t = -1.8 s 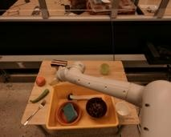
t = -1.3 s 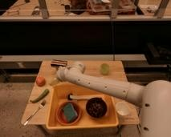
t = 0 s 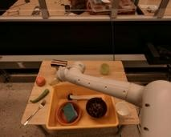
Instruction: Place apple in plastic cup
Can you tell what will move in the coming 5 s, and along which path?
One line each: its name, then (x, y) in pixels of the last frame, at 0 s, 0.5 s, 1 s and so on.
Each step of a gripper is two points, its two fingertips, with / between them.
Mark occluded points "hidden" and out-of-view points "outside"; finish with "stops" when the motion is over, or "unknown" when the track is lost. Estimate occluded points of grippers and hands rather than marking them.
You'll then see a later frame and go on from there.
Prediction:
red apple: (41, 81) (41, 81) (41, 81) (41, 81) (41, 81) (41, 81) (41, 81) (41, 81) (40, 81) (41, 78) (39, 83)
robot's right gripper: (60, 69)/(51, 83) (57, 67)/(48, 82) (49, 67)/(42, 82) (49, 69)/(41, 83) (46, 71)/(38, 84) (46, 72)/(38, 86) (44, 74)/(36, 87) (43, 76)/(37, 87) (42, 77)/(38, 85) (44, 74)/(39, 83) (42, 79)/(38, 90)

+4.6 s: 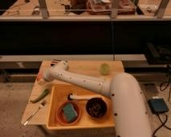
red apple: (41, 77) (39, 85) (47, 85) (60, 85) (71, 85) (82, 83) (94, 82) (103, 81) (110, 78) (111, 73) (109, 65)
robot's right gripper: (44, 74)/(39, 83) (42, 81)/(37, 92) (49, 81)/(45, 92) (62, 82)/(57, 92) (72, 81)/(66, 91) (84, 79)/(77, 88) (97, 79)/(88, 86) (109, 80)/(99, 85) (114, 76)/(103, 80) (117, 72)/(106, 76) (114, 63)/(104, 68)

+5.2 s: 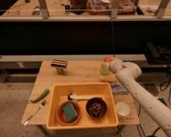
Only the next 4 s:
red apple: (108, 61) (108, 58) (107, 61) (106, 58) (105, 59) (106, 61) (106, 61) (106, 61) (105, 63)
robot's right gripper: (113, 60)/(103, 64) (111, 57)/(102, 60) (110, 60)/(101, 63) (109, 57)/(101, 61) (108, 58)/(100, 62) (109, 60)/(101, 63) (109, 60)/(101, 63) (110, 60)/(100, 63) (111, 60)/(99, 64)

